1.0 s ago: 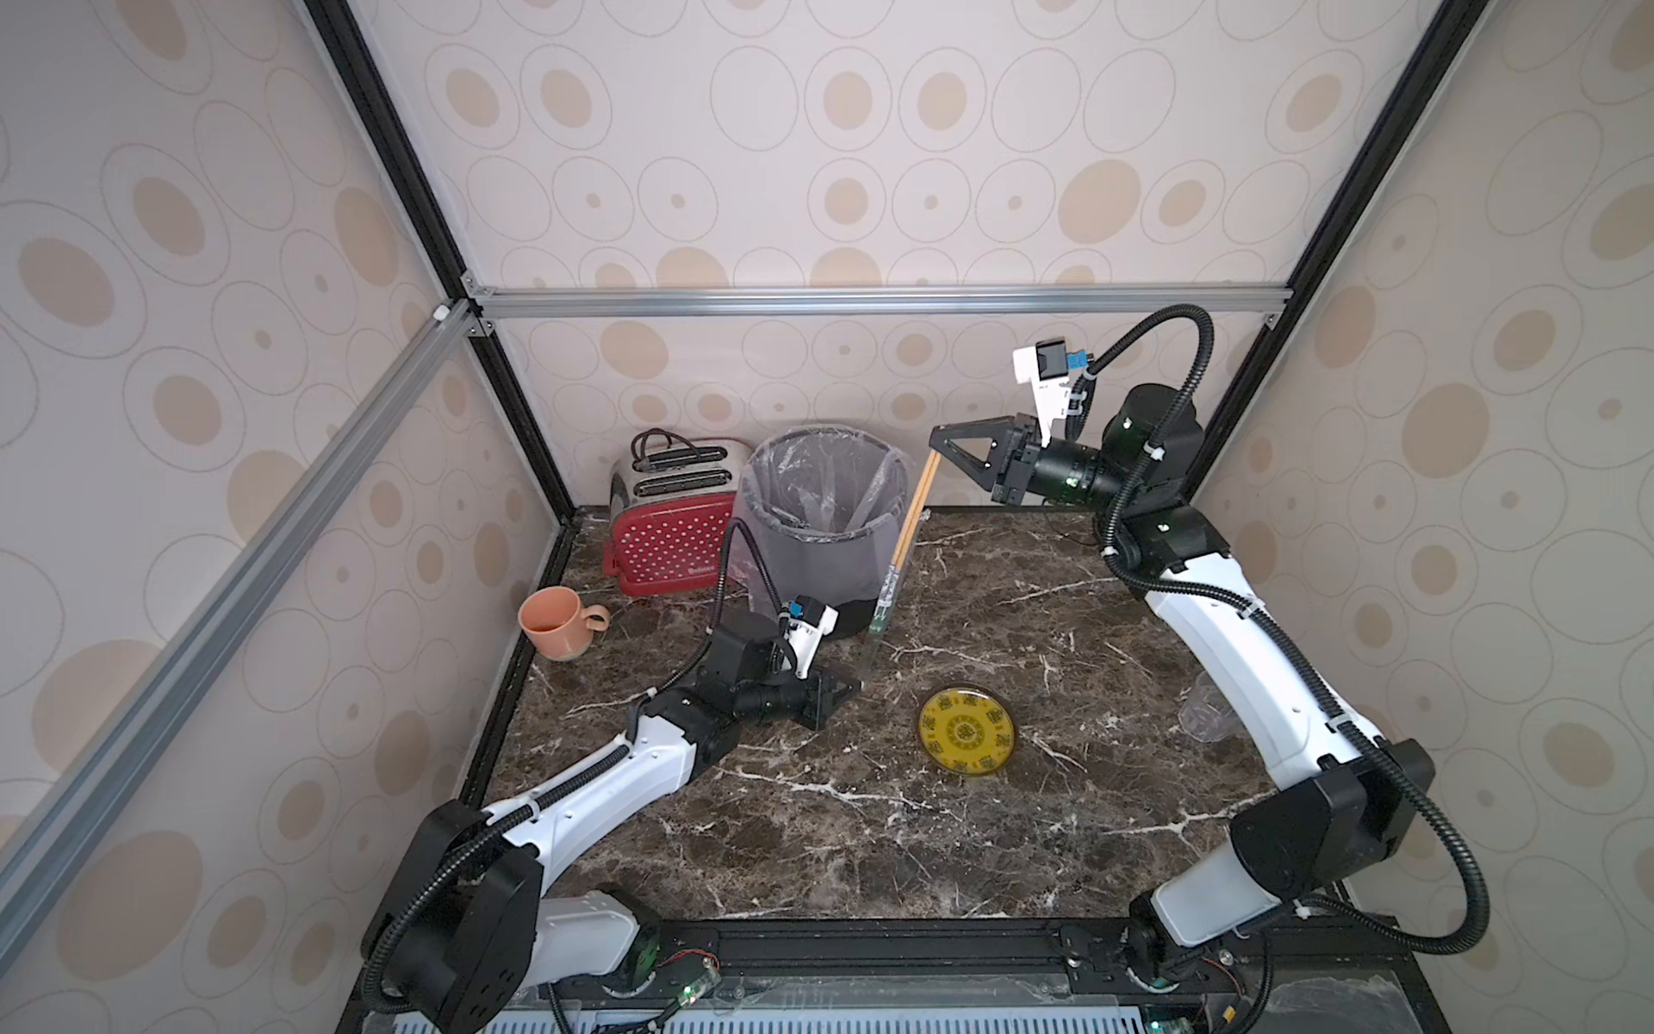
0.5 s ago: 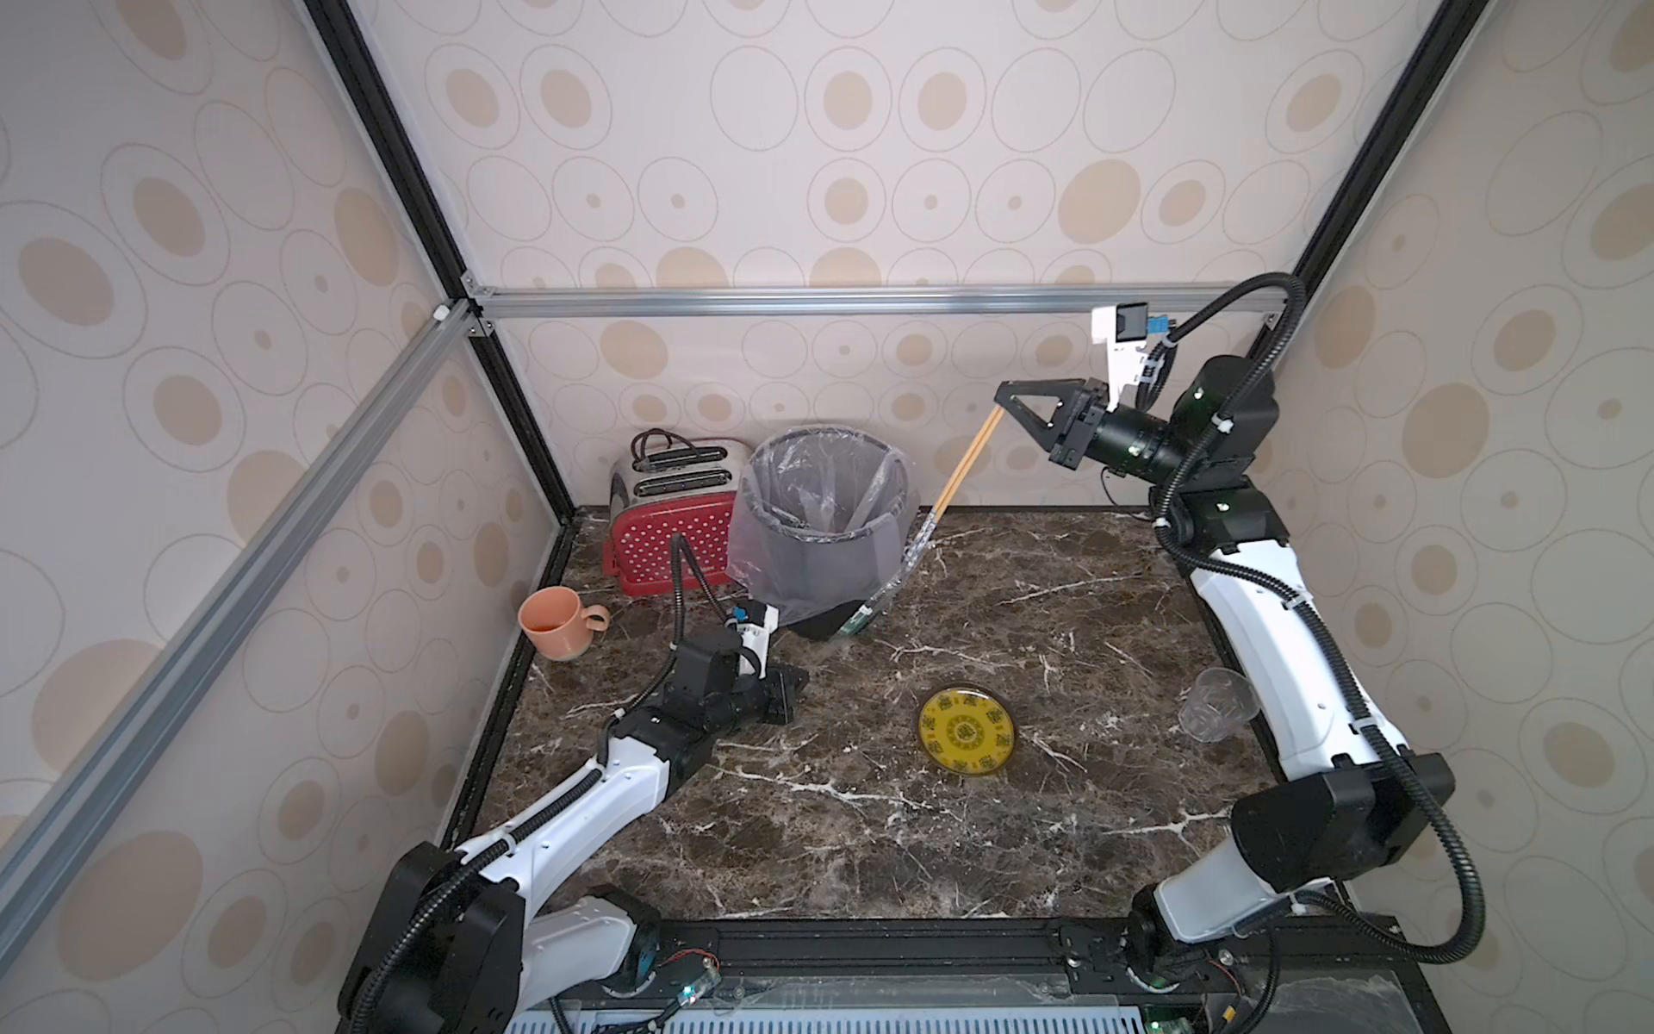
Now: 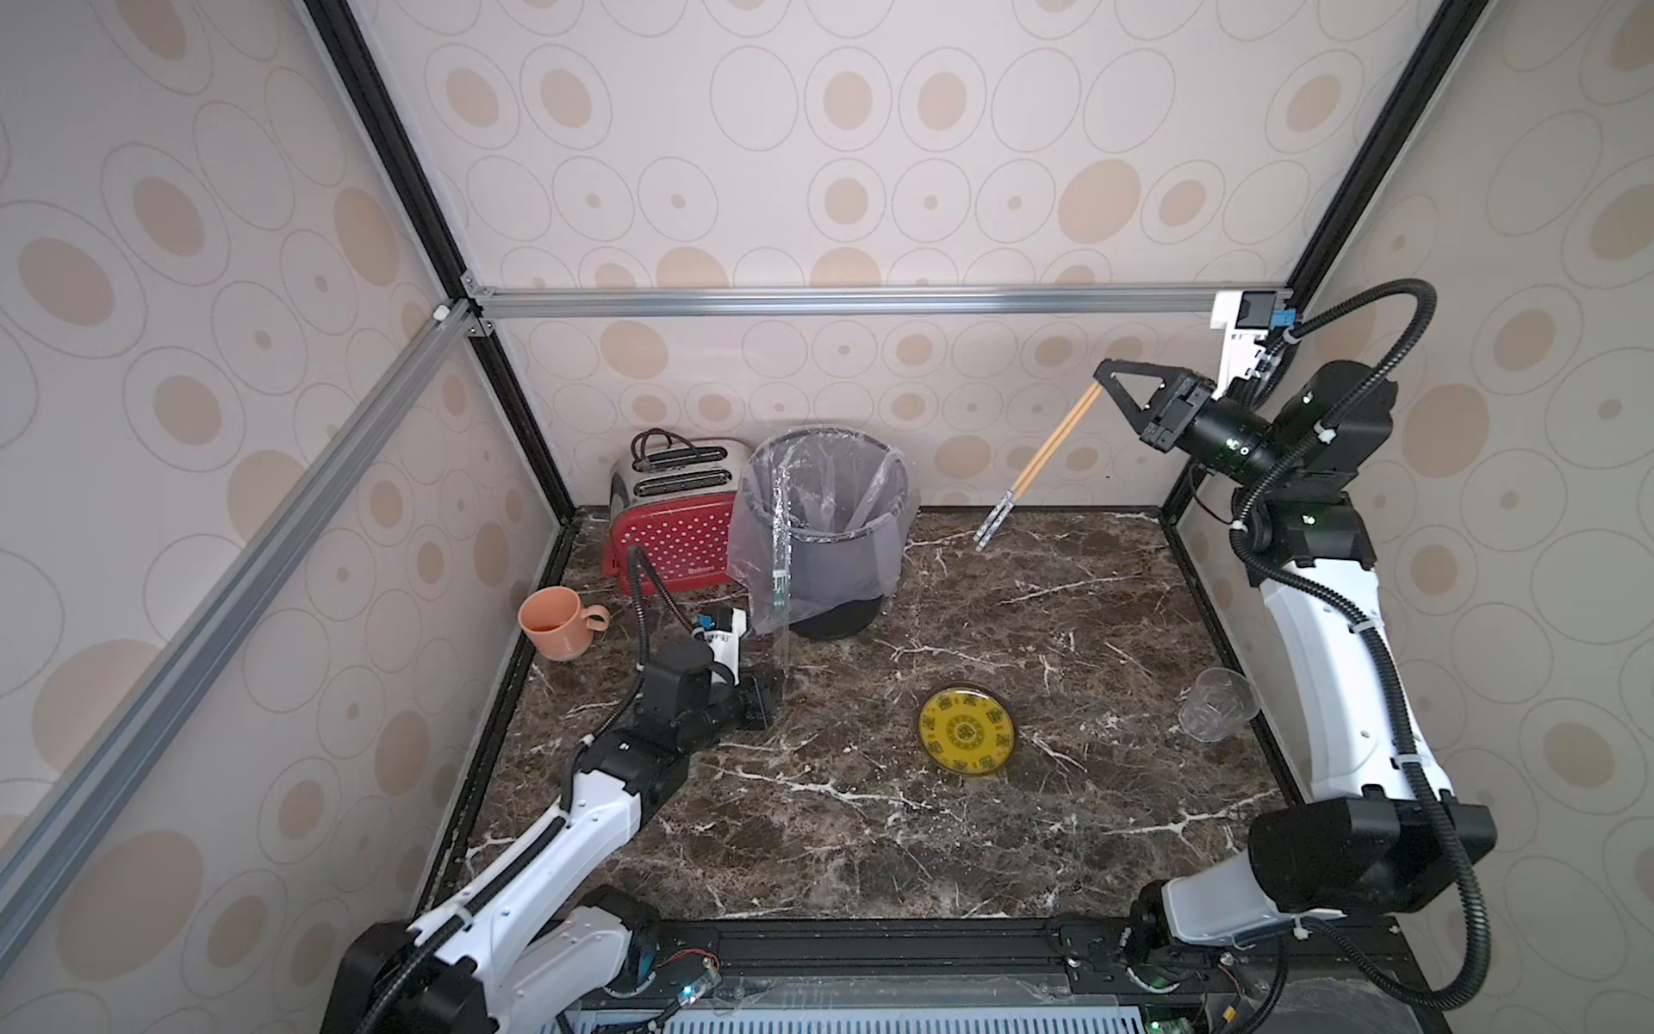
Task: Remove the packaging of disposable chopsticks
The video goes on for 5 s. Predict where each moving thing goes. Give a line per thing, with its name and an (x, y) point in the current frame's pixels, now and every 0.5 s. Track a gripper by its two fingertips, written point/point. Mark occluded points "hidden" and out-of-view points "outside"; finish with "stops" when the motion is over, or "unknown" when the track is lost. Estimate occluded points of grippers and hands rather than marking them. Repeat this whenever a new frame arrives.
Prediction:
pair of wooden chopsticks: (1039, 463) (969, 610) (956, 701) (964, 729) (979, 729) stops
clear plastic chopstick wrapper: (781, 556) (788, 491) (804, 501) (810, 505) (814, 507) (814, 507) (822, 439) (839, 418) (826, 486) (816, 509) (814, 509)
robot's left gripper: (784, 672)/(784, 672) (772, 606)/(772, 606) (781, 612)/(781, 612) (786, 615)/(786, 615) (789, 617)/(789, 617) (789, 618)/(789, 618) (782, 554)/(782, 554) (775, 494)/(776, 494) (758, 500)/(773, 508) (741, 482)/(775, 498) (648, 584)/(699, 587)
robot's right gripper: (1097, 369)/(1098, 369) (1008, 519)/(1008, 520) (986, 620)/(986, 620) (982, 651)/(983, 652) (982, 650)/(982, 651) (975, 647)/(980, 654) (980, 629)/(996, 645) (986, 622)/(1006, 639) (1019, 600)/(1042, 615) (1032, 609)/(1059, 623) (1084, 664)/(1127, 670)

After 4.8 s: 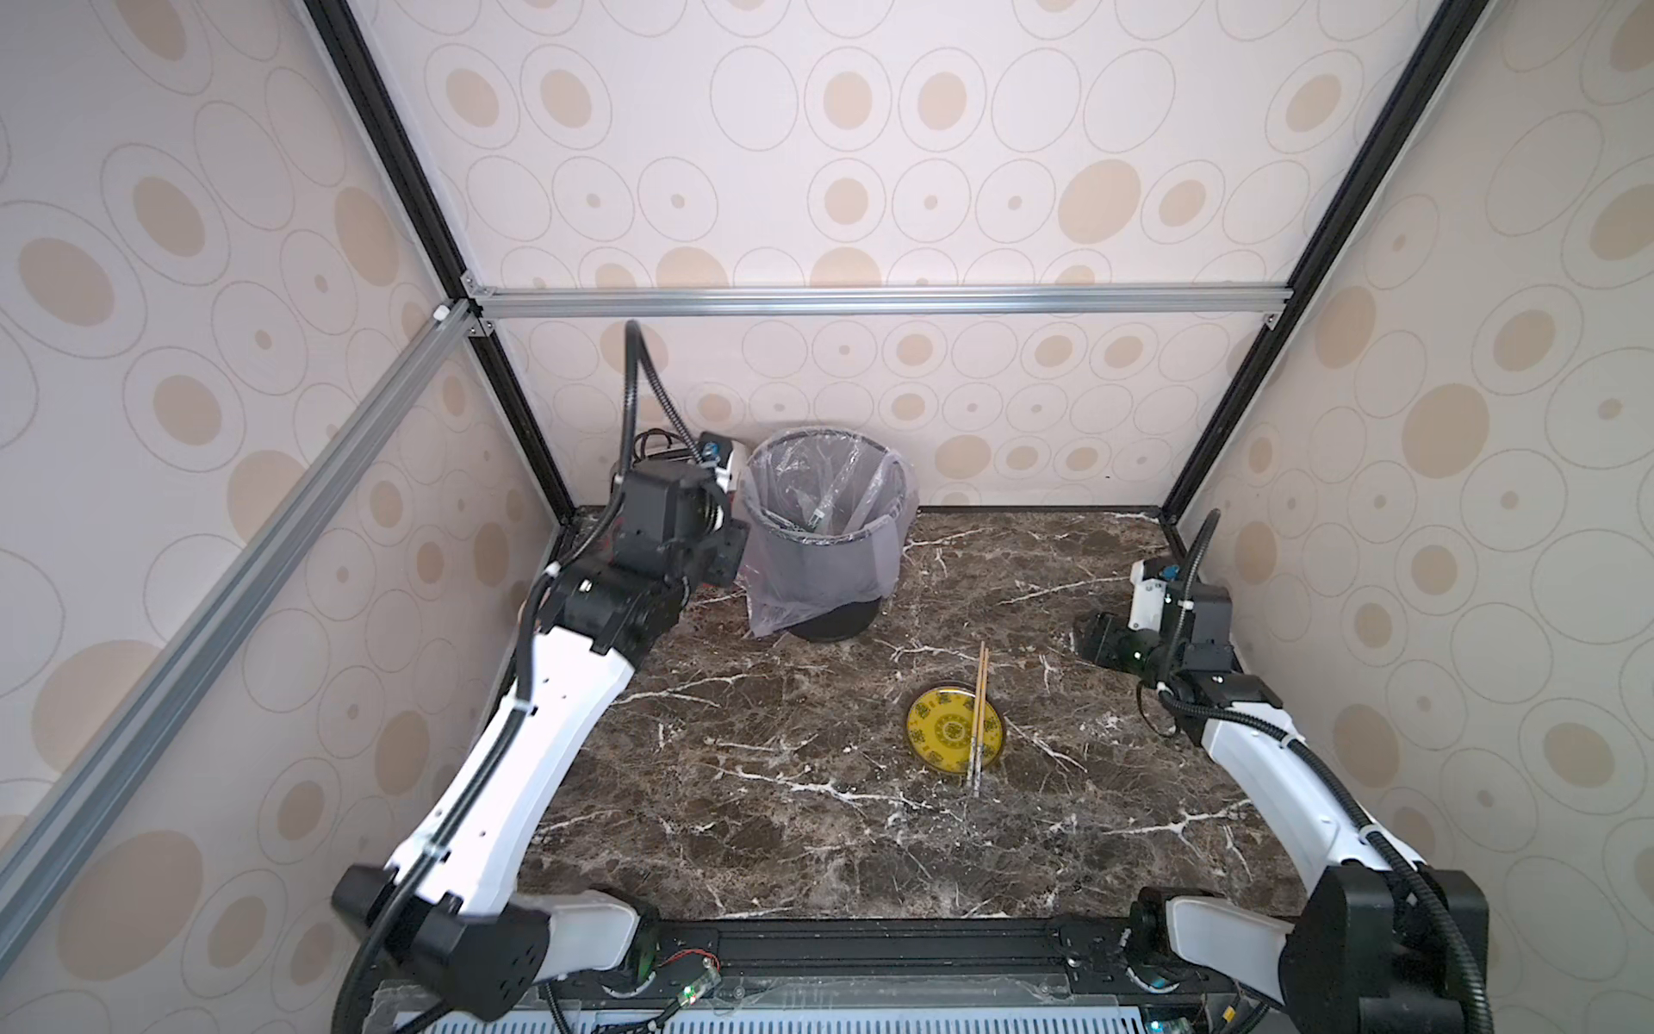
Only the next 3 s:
robot's left gripper: (688, 512)/(735, 524) (635, 652)/(683, 647) (603, 694)/(647, 683) (624, 649)/(673, 642) stops
robot's right gripper: (1077, 621)/(1116, 630) (1081, 660)/(1124, 665) (1056, 646)/(1116, 649) (1056, 646)/(1116, 649) (1048, 652)/(1107, 652) (1076, 645)/(1076, 645) (1040, 647)/(1099, 643)

